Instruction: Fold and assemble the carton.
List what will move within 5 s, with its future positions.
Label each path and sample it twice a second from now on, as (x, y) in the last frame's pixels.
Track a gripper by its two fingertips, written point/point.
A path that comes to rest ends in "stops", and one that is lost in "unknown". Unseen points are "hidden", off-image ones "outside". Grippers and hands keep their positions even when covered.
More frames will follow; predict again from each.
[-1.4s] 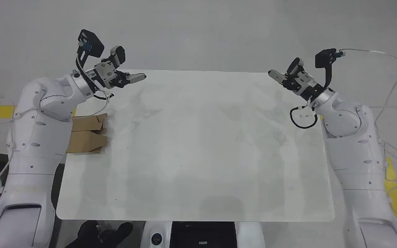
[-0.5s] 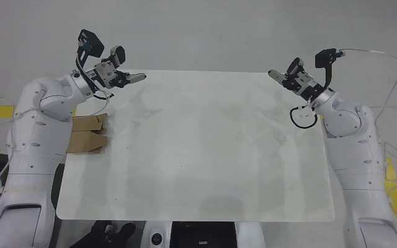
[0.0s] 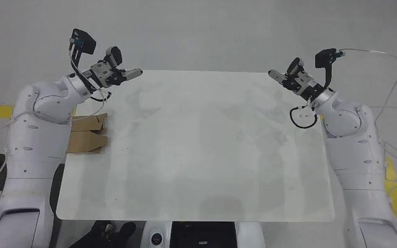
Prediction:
brown cardboard carton: (79, 133) (79, 133) (79, 133) (79, 133) (79, 133) (79, 133) (79, 133) (80, 132) (62, 110) (66, 82) (101, 85)
robot's left gripper: (120, 52)/(142, 73) (98, 60)/(103, 58) (65, 62)/(58, 51) (37, 79)/(19, 62) (25, 105)/(12, 84) (35, 129)/(30, 107) (54, 136)/(50, 116) (61, 128)/(58, 120) (37, 102)/(37, 101) (36, 63)/(36, 63) (79, 42)/(79, 42)

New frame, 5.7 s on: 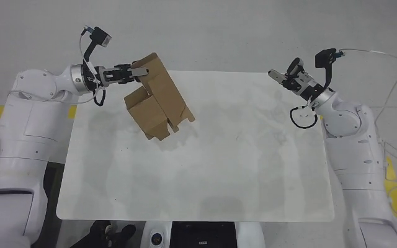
brown cardboard carton: (158, 100) (173, 112) (183, 119) (189, 123) (189, 124) (192, 119) (202, 106) (208, 98) (208, 97) (204, 101) (194, 110)
robot's left gripper: (149, 71)/(149, 71) (168, 83)/(168, 83) (183, 91)/(183, 91) (190, 94)/(190, 95) (191, 97)/(191, 97) (189, 92)/(189, 95) (172, 83)/(168, 87) (181, 99)/(183, 103) (188, 105)/(191, 107) (193, 108)/(193, 108) (180, 110)/(180, 110)
robot's right gripper: (269, 73)/(289, 61) (243, 96)/(251, 79) (216, 112)/(216, 96) (201, 127)/(197, 108) (188, 120)/(188, 119) (188, 119)/(188, 119) (206, 96)/(206, 96) (210, 89)/(210, 89) (210, 89)/(209, 89) (209, 90)/(209, 90) (225, 100)/(221, 95)

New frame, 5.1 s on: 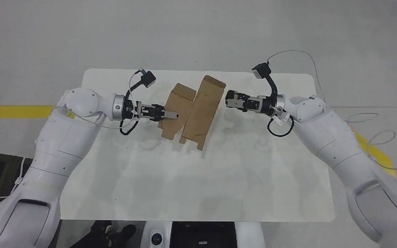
brown cardboard carton: (192, 112) (193, 123) (194, 134) (194, 142) (193, 139) (192, 138) (193, 140) (194, 141) (194, 130) (194, 119) (197, 113)
robot's left gripper: (178, 116)/(178, 116) (178, 136)/(178, 136) (180, 142)/(180, 142) (180, 142)/(180, 142) (179, 141)/(179, 141) (177, 139)/(177, 139) (177, 140)/(177, 140) (178, 142)/(178, 142) (177, 140)/(177, 140) (171, 123)/(169, 113) (172, 117)/(171, 101)
robot's right gripper: (228, 103)/(224, 98) (232, 118)/(225, 116) (218, 129)/(215, 128) (216, 132)/(213, 131) (217, 132)/(214, 131) (221, 131)/(215, 129) (217, 131)/(214, 129) (213, 130)/(213, 130) (212, 129)/(212, 129) (213, 114)/(213, 114) (218, 105)/(218, 105)

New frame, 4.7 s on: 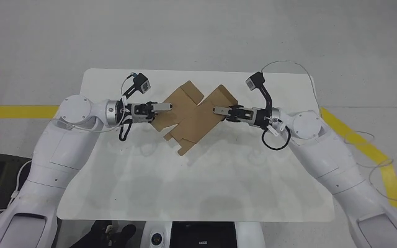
brown cardboard carton: (194, 115) (199, 112) (202, 109) (201, 109) (199, 110) (199, 110) (198, 109) (197, 109) (194, 106) (189, 108) (186, 124)
robot's left gripper: (171, 119)/(171, 106) (170, 116)/(167, 99) (169, 117)/(163, 97) (171, 113)/(163, 90) (173, 109)/(171, 93) (170, 111)/(168, 93) (173, 110)/(174, 101) (174, 108)/(175, 105) (174, 106)/(174, 106) (171, 101)/(171, 101) (174, 123)/(174, 123)
robot's right gripper: (213, 109)/(213, 109) (220, 105)/(220, 105) (221, 104)/(221, 104) (217, 106)/(217, 106) (216, 106)/(216, 106) (217, 104)/(217, 104) (217, 104)/(217, 104) (216, 104)/(216, 104) (215, 104)/(215, 104) (239, 103)/(241, 102) (222, 122)/(218, 113)

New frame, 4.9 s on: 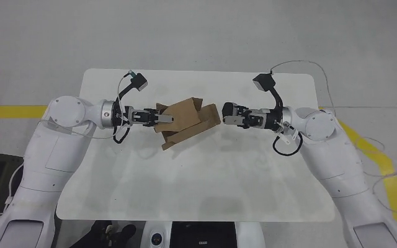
brown cardboard carton: (185, 122) (189, 134) (186, 136) (187, 136) (189, 136) (192, 134) (195, 128) (193, 127) (189, 128) (191, 127) (195, 130)
robot's left gripper: (174, 119)/(174, 119) (177, 132)/(177, 132) (177, 133)/(177, 133) (177, 133)/(177, 133) (177, 134)/(177, 134) (176, 134)/(176, 134) (171, 132)/(168, 131) (173, 134)/(163, 128) (176, 126)/(171, 121) (177, 126)/(172, 123) (172, 121)/(168, 116)
robot's right gripper: (226, 121)/(222, 111) (206, 124)/(204, 120) (199, 129)/(198, 125) (193, 130)/(192, 128) (187, 132)/(187, 131) (185, 133)/(185, 133) (190, 126)/(189, 126) (186, 121)/(186, 121) (177, 126)/(177, 126) (178, 124)/(178, 124) (192, 127)/(192, 127)

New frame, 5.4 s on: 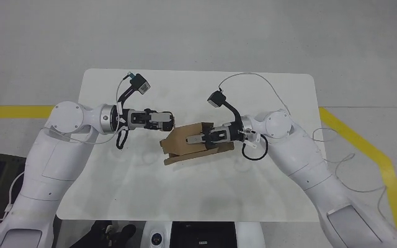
brown cardboard carton: (193, 141) (191, 139) (190, 131) (191, 118) (192, 107) (188, 105) (184, 103) (183, 103) (194, 108) (205, 114) (211, 117)
robot's left gripper: (173, 122)/(170, 117) (174, 123)/(170, 118) (172, 119)/(168, 114) (174, 124)/(170, 121) (176, 128)/(173, 125) (176, 128)/(172, 124) (177, 134)/(173, 131) (177, 127)/(174, 123) (174, 122)/(169, 117) (170, 118)/(166, 113) (160, 107)/(168, 107)
robot's right gripper: (186, 140)/(186, 140) (180, 143)/(180, 143) (188, 125)/(188, 124) (189, 107)/(190, 107) (182, 104)/(183, 104) (182, 97)/(182, 97) (180, 95)/(180, 95) (173, 103)/(173, 103) (176, 104)/(177, 104) (192, 102)/(192, 102) (211, 122)/(211, 122)

